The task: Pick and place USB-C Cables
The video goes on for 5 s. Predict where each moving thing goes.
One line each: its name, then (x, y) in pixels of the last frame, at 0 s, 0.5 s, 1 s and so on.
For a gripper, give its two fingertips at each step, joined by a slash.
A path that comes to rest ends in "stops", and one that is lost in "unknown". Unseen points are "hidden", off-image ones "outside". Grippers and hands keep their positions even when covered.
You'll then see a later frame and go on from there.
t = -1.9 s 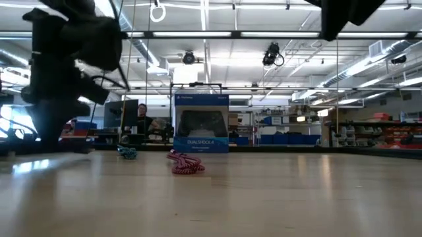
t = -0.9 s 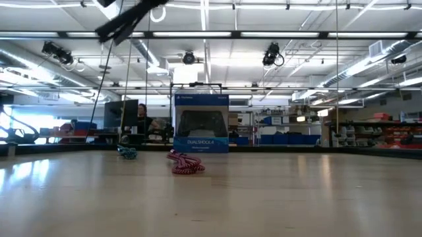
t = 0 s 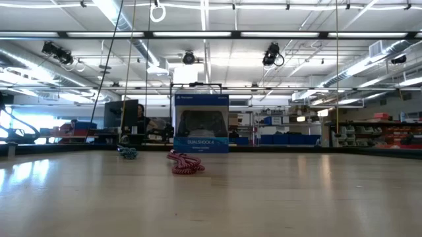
red braided cable: (186, 163) (186, 163) (186, 163) (186, 163) (186, 163) (186, 163) (186, 163) (186, 163) (186, 163) (186, 163) (177, 162)
robot's left gripper: outside outside outside outside outside outside (139, 20)/(135, 15) (109, 39)/(100, 34) (109, 32)/(103, 30) outside outside
robot's right gripper: outside outside outside outside (360, 27)/(356, 30) outside outside (402, 24)/(378, 41) (222, 71)/(230, 85) (183, 143)/(194, 149) (175, 167)/(185, 166)

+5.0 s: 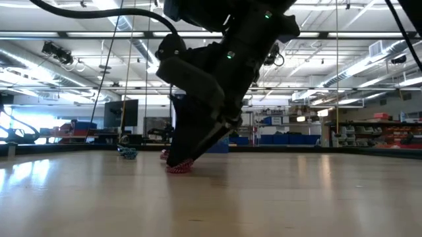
red braided cable: (177, 162) (166, 160) (228, 119) (349, 54) hidden hidden hidden hidden hidden hidden hidden
robot's left gripper: outside outside outside outside outside outside (142, 30)/(143, 28) (116, 105)/(110, 107) (129, 123)/(113, 128) (136, 135)/(120, 140) (137, 143)/(123, 146)
robot's right gripper: (175, 167)/(185, 166) (194, 167)/(195, 167) (249, 119)/(249, 119) (382, 26)/(381, 27) outside outside outside outside outside outside outside

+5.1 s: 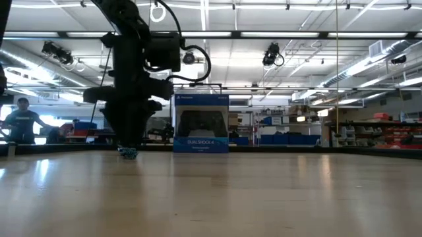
teal braided cable: (127, 153) (123, 153) (124, 153) (120, 148) (146, 105) (205, 21) (208, 4) (202, 2) (196, 2) (211, 9) (405, 23)
robot's left gripper: (140, 143)/(129, 145) (127, 149)/(121, 149) (134, 152)/(123, 153) (127, 154)/(124, 154) (171, 97)/(171, 97) outside outside outside outside outside (162, 11)/(155, 3)

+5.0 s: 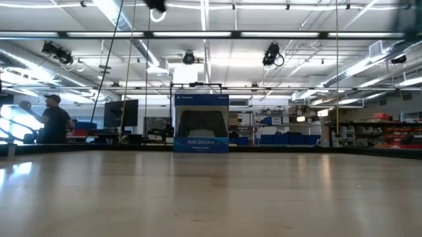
robot's left gripper: (162, 11)/(155, 3) (113, 26)/(103, 17) (89, 27)/(77, 16) (26, 9)/outside outside outside outside outside outside outside outside

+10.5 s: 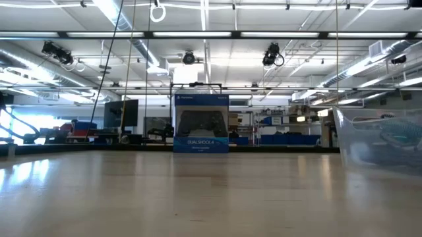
black bundled cable: (397, 156) (397, 156) (397, 156) (397, 156) (398, 157) (398, 157) (380, 159) (337, 159) (267, 156) (232, 154) (224, 153)
teal braided cable: (400, 132) (400, 132) (400, 132) (400, 132) (400, 132) (400, 132) (364, 133) (301, 134) (232, 133) (204, 133) (198, 134)
white bundled cable: hidden hidden hidden hidden hidden hidden (405, 138) (353, 139) (277, 138) (243, 138) (233, 138)
clear plastic bin: (384, 140) (384, 140) (384, 140) (384, 140) (385, 139) (386, 139) (372, 138) (338, 137) (273, 134) (236, 134) (227, 135)
robot's right gripper: outside outside outside outside outside outside outside (313, 137)/(313, 137) (239, 131)/(239, 131) (214, 139)/(214, 139) (214, 137)/(214, 137)

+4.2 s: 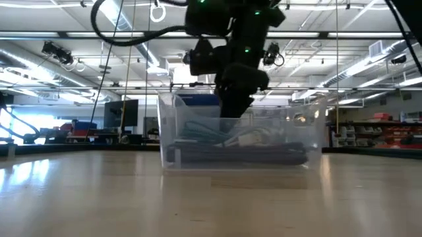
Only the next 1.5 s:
black bundled cable: (237, 155) (229, 154) (220, 153) (215, 152)
teal braided cable: (207, 133) (201, 134) (196, 134) (193, 135)
white bundled cable: (249, 138) (239, 138) (229, 138) (223, 138)
clear plastic bin: (242, 134) (232, 134) (223, 135) (217, 136)
robot's right gripper: (223, 134)/(223, 134) (214, 136)/(214, 136) (212, 136)/(212, 136) (211, 136)/(211, 136)

